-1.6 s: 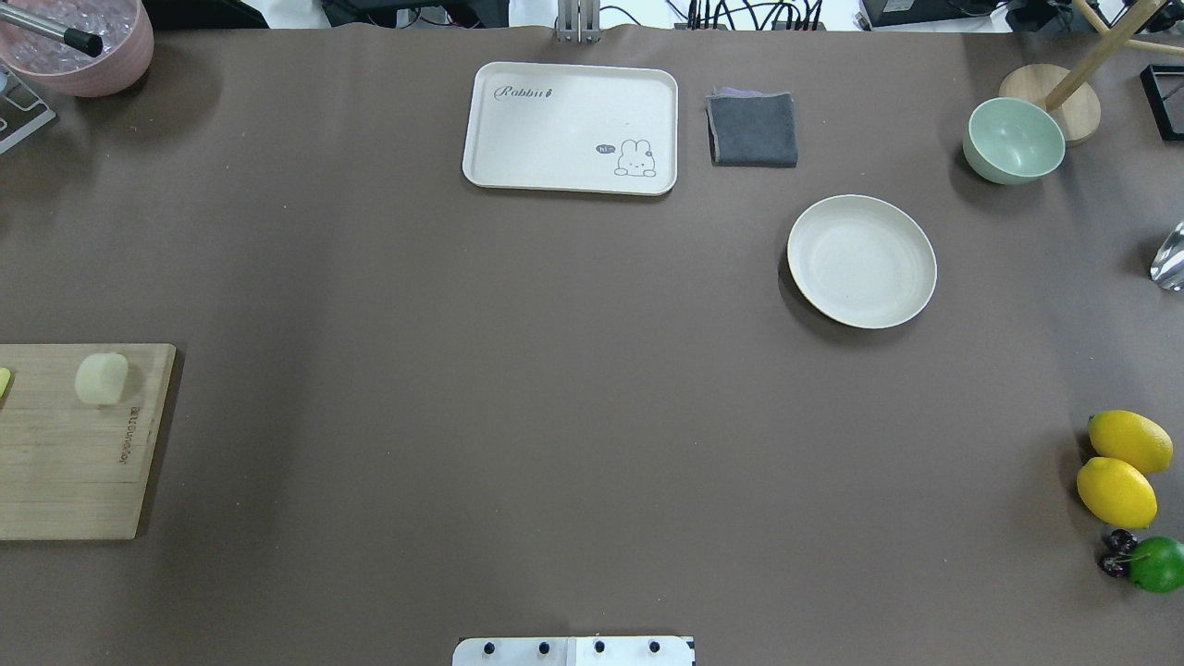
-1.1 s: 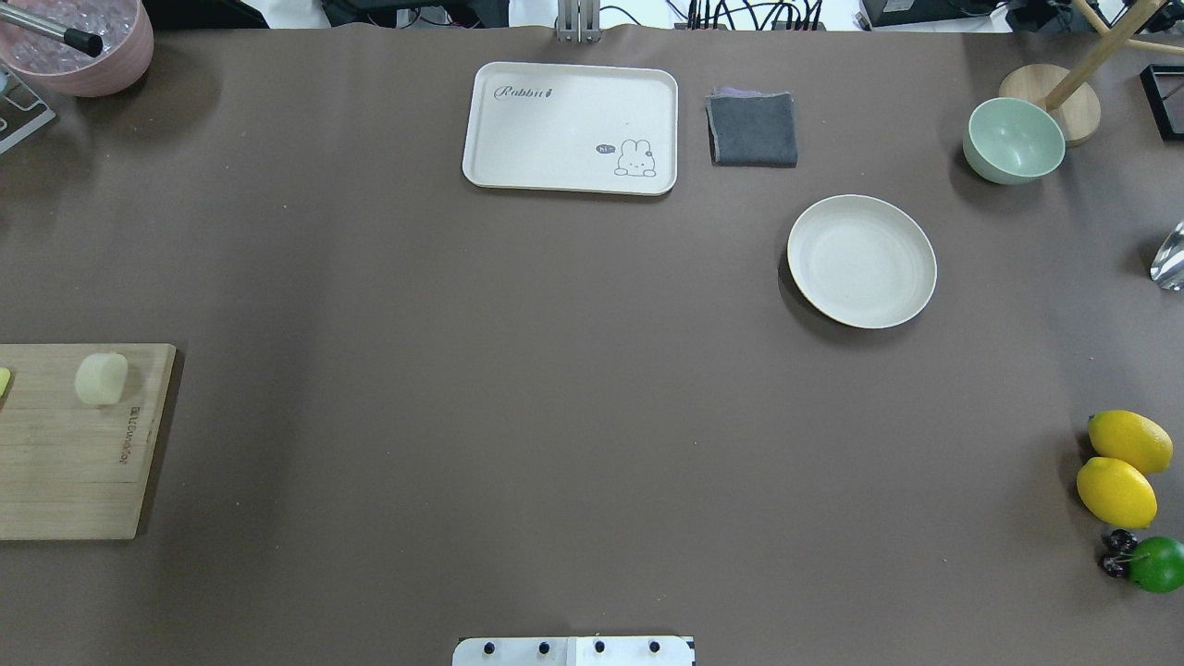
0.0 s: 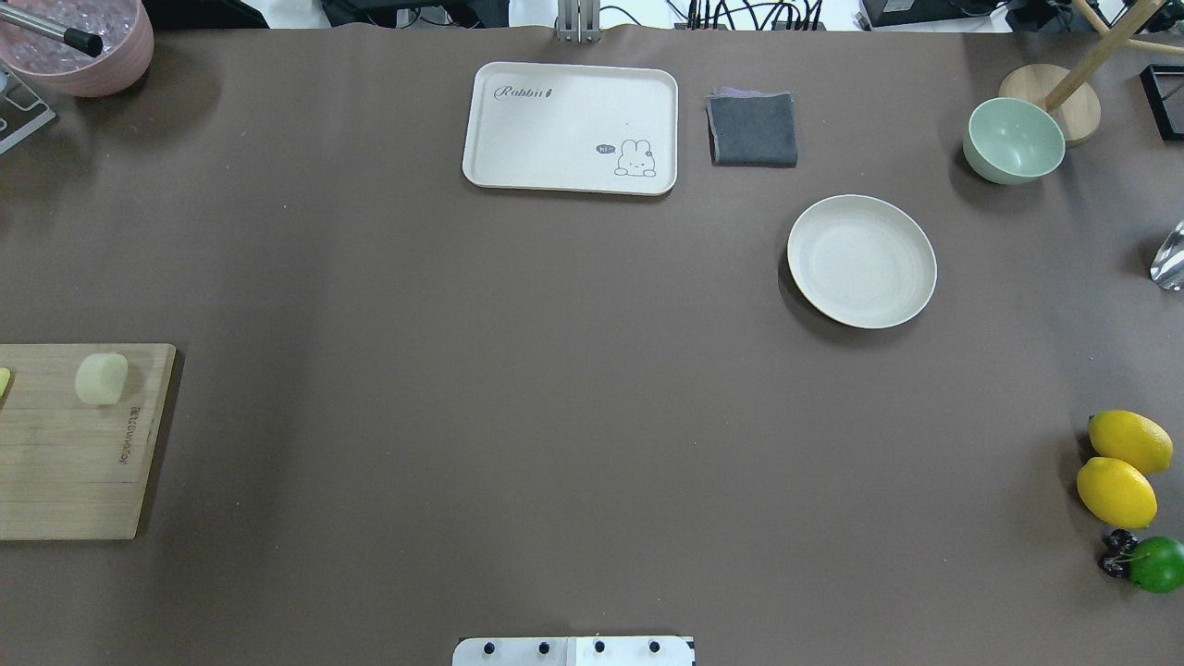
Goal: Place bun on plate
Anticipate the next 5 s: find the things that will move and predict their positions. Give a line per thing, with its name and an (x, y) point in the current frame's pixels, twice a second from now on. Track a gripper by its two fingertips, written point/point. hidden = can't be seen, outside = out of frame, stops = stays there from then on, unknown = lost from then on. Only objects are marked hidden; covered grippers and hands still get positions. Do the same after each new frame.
robot's right gripper: outside outside outside outside outside outside outside outside (1067, 227)/(1130, 221) (929, 249)/(988, 243) (897, 283)/(955, 279)

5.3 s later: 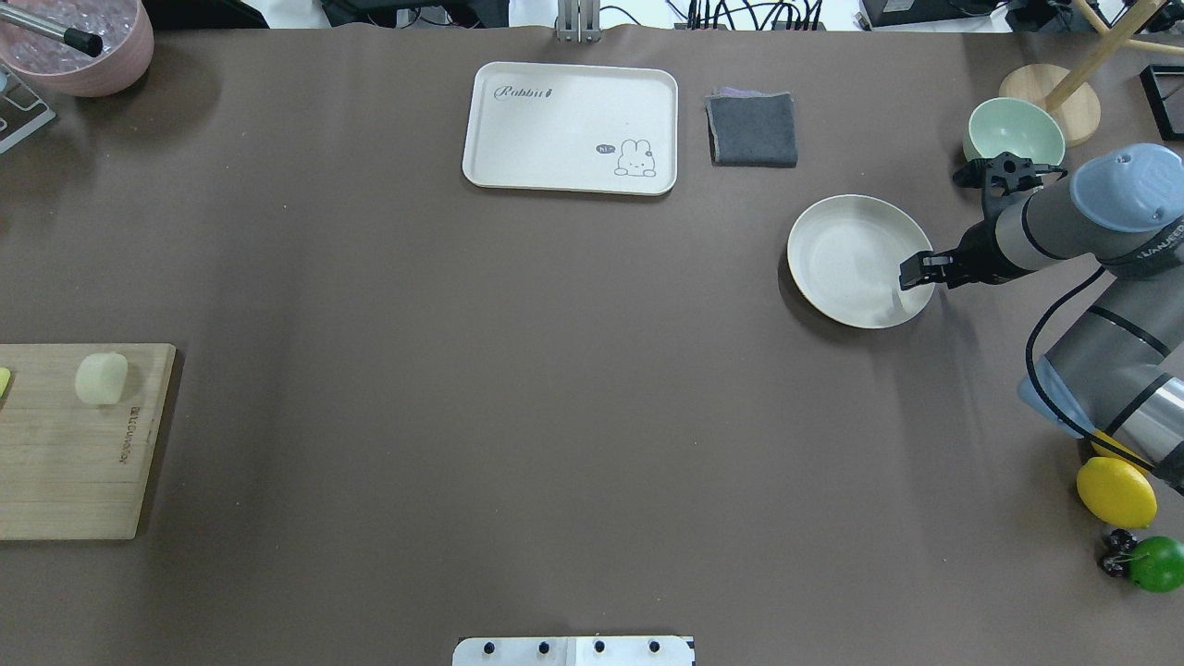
round white plate: (862, 261) (831, 245) (792, 232) (655, 242) (578, 322) (568, 348) stops
robot's left gripper: outside outside outside outside outside outside outside outside (20, 328)/(94, 324) (51, 356)/(119, 355) (64, 368)/(123, 368)
robot's right gripper: (899, 284)/(948, 282) (909, 272)/(919, 273) (863, 228)/(867, 228) (732, 244)/(735, 245) (648, 322)/(652, 322) (642, 345)/(646, 345) (627, 331)/(670, 338) (642, 295)/(706, 310) (660, 276)/(724, 293) (678, 262)/(741, 280) (731, 239)/(794, 259)

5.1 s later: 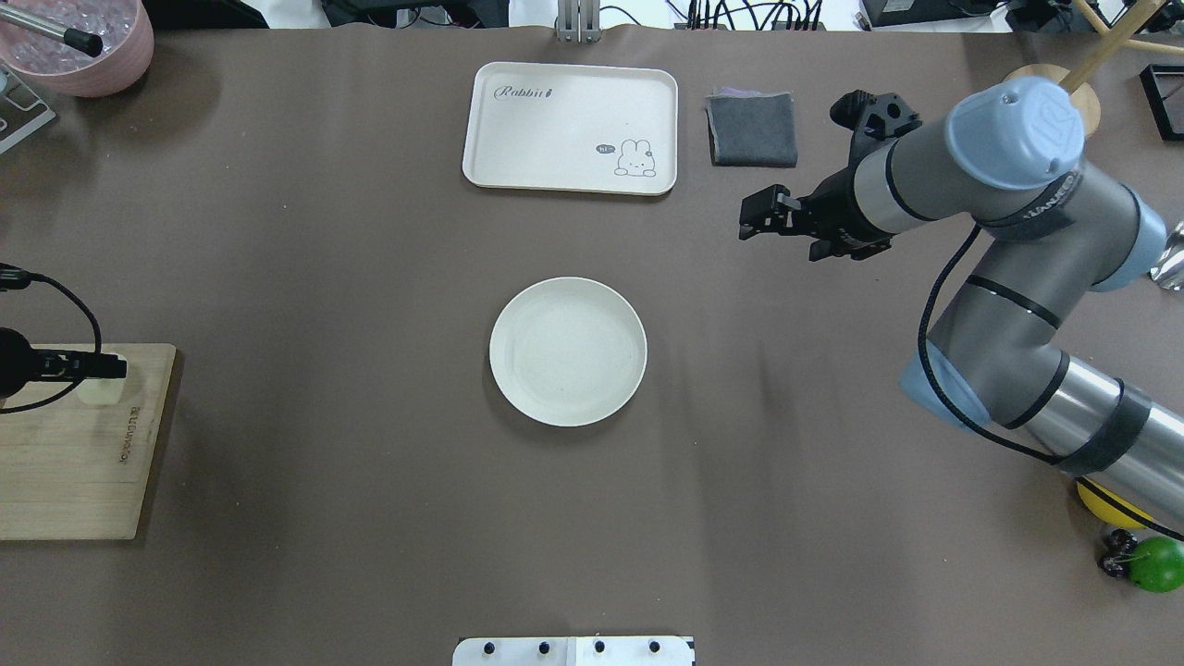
pale steamed bun: (102, 379) (100, 380) (94, 381) (117, 349) (162, 289) (279, 279) (423, 302) (511, 335) (545, 359) (569, 361) (570, 361)
robot's left gripper: (65, 368)/(121, 369) (73, 372)/(111, 372) (74, 376)/(101, 376) (81, 360)/(98, 360) (117, 296)/(135, 295) (270, 254)/(290, 251) (424, 301)/(444, 298) (506, 330)/(525, 327) (534, 350)/(552, 347) (558, 356)/(576, 353) (544, 357)/(594, 350)
robot's right gripper: (744, 235)/(807, 254) (847, 218)/(915, 224) (1009, 212)/(1077, 206) outside outside outside outside stops

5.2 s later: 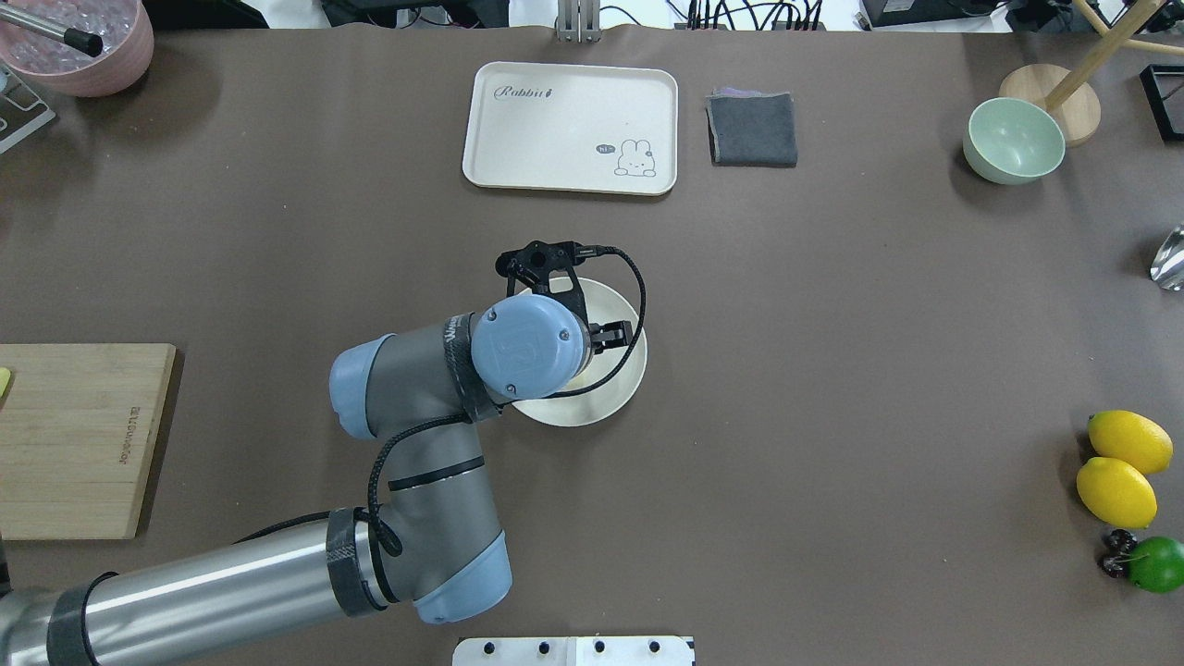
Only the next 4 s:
robot's left gripper: (536, 348)/(604, 337) (437, 273)/(512, 271) (260, 170)/(338, 179) outside/(82, 103) outside outside outside outside outside

